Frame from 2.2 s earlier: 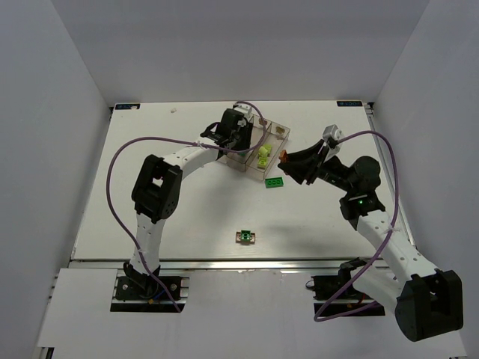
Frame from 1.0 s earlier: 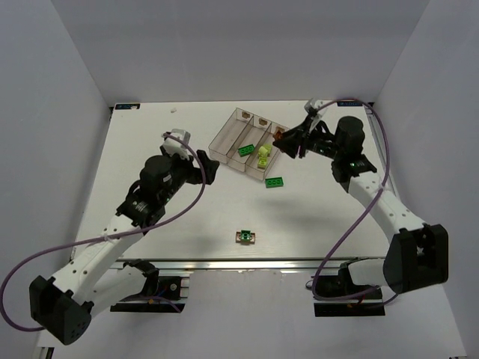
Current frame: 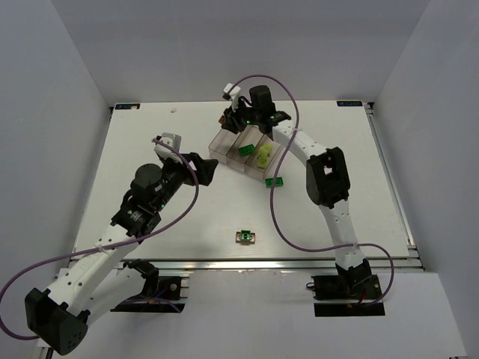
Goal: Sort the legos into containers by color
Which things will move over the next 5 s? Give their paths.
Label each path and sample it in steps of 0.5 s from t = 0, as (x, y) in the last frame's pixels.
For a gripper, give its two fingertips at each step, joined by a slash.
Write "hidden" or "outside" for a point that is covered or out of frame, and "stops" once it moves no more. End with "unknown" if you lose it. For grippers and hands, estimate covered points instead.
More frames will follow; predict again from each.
small orange brick: (222, 120) (221, 136) (227, 151) stops
robot's left gripper: (194, 154)/(216, 159) (193, 154)/(215, 159) (193, 154)/(216, 160) (207, 161)/(221, 164) (223, 197)/(233, 200) (228, 210)/(241, 215) (231, 219)/(245, 224) (241, 225)/(255, 231) (239, 230)/(254, 237) stops
robot's right gripper: (222, 126)/(226, 120) (217, 134)/(221, 128) (218, 140)/(225, 130) (251, 147)/(262, 129) (276, 187)/(283, 175) (278, 193)/(290, 174) (281, 189)/(295, 171) stops

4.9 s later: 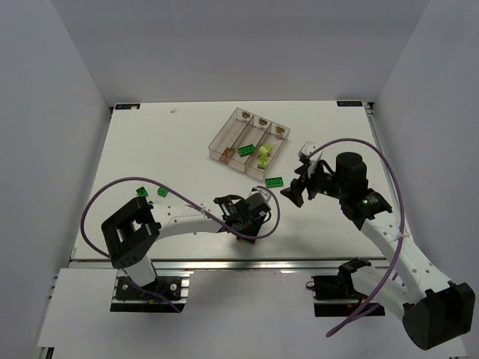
flat orange lego plate: (245, 238) (245, 238) (245, 238) (254, 230) (257, 204) (259, 194) (263, 196) (263, 197) (260, 216) stops
robot's left gripper: (242, 232)/(253, 237) (242, 231)/(253, 237) (243, 232)/(251, 237) (248, 226)/(256, 231) (252, 197)/(260, 201) (252, 187)/(260, 192) (258, 189)/(265, 194) (259, 189)/(266, 194) (261, 189)/(268, 194) (247, 175)/(255, 180) (217, 156)/(227, 159)
robot's right gripper: (281, 190)/(294, 171) (280, 190)/(294, 171) (280, 191)/(294, 171) (279, 191)/(292, 173) (281, 185)/(293, 173) (277, 189)/(285, 179) (268, 197)/(275, 188) (267, 195)/(270, 190) (267, 196)/(268, 195) (261, 203)/(269, 195) (249, 219)/(263, 203)

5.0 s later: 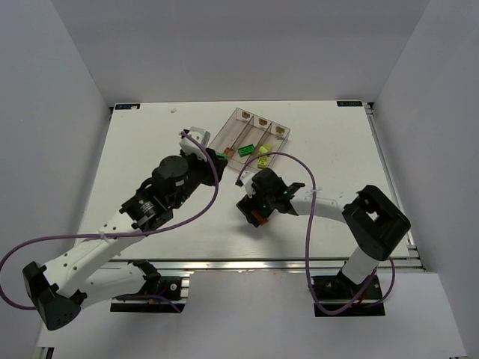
small green brick: (222, 156) (227, 161) hidden hidden hidden (244, 153) (242, 162) stops
flat orange lego plate: (260, 216) (260, 216) (264, 217) (268, 209) (273, 199) (273, 200) (274, 200) (253, 168) (225, 139) (225, 125) (232, 140)
robot's left gripper: (217, 157)/(227, 160) (220, 161)/(230, 164) (221, 164)/(231, 167) (220, 151)/(229, 152) (237, 141)/(245, 143) (234, 141)/(245, 142) (223, 138)/(238, 138) (197, 146)/(218, 143) stops
robot's right gripper: (249, 220)/(262, 204) (252, 215)/(263, 203) (254, 215)/(259, 209) (258, 206)/(264, 200) (263, 193)/(268, 187) (263, 193)/(269, 187) (263, 194)/(269, 188) (243, 163)/(249, 157) (217, 133)/(222, 128) (217, 121)/(222, 116) (213, 130)/(225, 119)

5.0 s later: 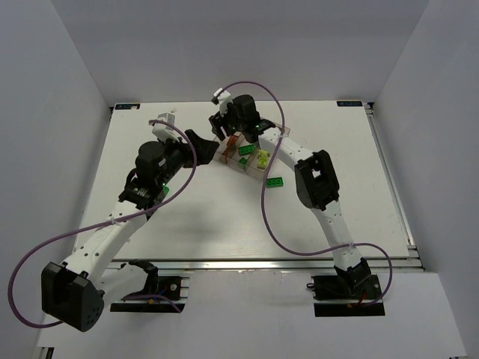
long green brick: (274, 182) (274, 182) (274, 182) (274, 182) (274, 182) (273, 181) (275, 189) (266, 170) (253, 136) (246, 127) (249, 137)
robot's left gripper: (198, 145)/(218, 143) (197, 144)/(216, 143) (195, 143)/(214, 142) (195, 142)/(214, 141) (196, 143)/(214, 142) (196, 143)/(214, 142) (195, 143)/(214, 142) (192, 142)/(212, 141) (189, 142)/(209, 141) stops
robot's right gripper: (213, 130)/(225, 119) (254, 146)/(261, 124) (273, 194)/(267, 173) (275, 192)/(271, 175) (277, 187)/(274, 171) (277, 186)/(275, 175) (281, 194)/(279, 186) (271, 175)/(270, 167) (255, 141)/(258, 133) (249, 134)/(252, 128) (248, 145)/(254, 135)

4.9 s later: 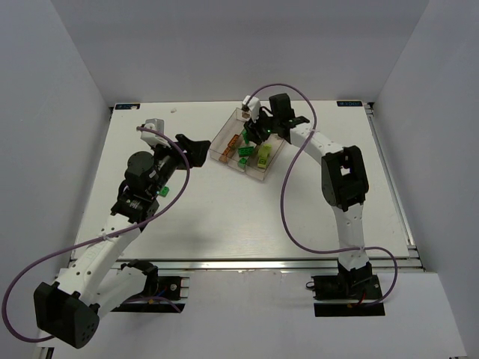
small green brick: (163, 191) (163, 191) hidden (163, 191) hidden (163, 191) (163, 191) (163, 191) (165, 191) (169, 190) (184, 182)
robot's left gripper: (188, 141)/(208, 141) (185, 142)/(206, 140) (187, 149)/(209, 146) (176, 166)/(199, 160) (159, 182)/(181, 170) (154, 189)/(174, 178) (156, 193)/(175, 183) (155, 192)/(171, 182) (158, 191)/(172, 183) (162, 190)/(172, 185) (176, 186)/(184, 182)
robot's right gripper: (247, 138)/(253, 129) (254, 153)/(264, 137) (262, 176)/(270, 164) (276, 184)/(286, 168) (278, 183)/(289, 168) stops

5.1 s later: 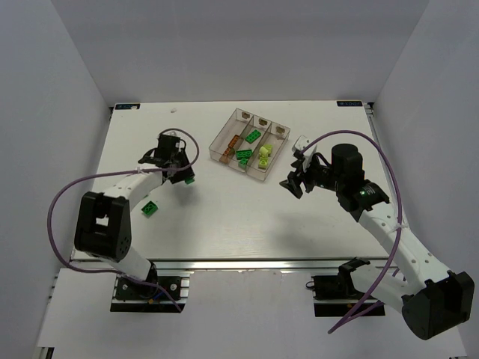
small green brick: (189, 179) (220, 156) (238, 151) (242, 153) stops
robot's left gripper: (186, 178)/(194, 175) (220, 146)/(229, 145) (239, 142)/(247, 142) (236, 143)/(248, 142) (216, 157)/(227, 156) (146, 187)/(168, 175) (130, 197)/(145, 188) (136, 199)/(150, 192) (138, 195)/(148, 190) (146, 191)/(154, 187) (169, 170)/(177, 167)

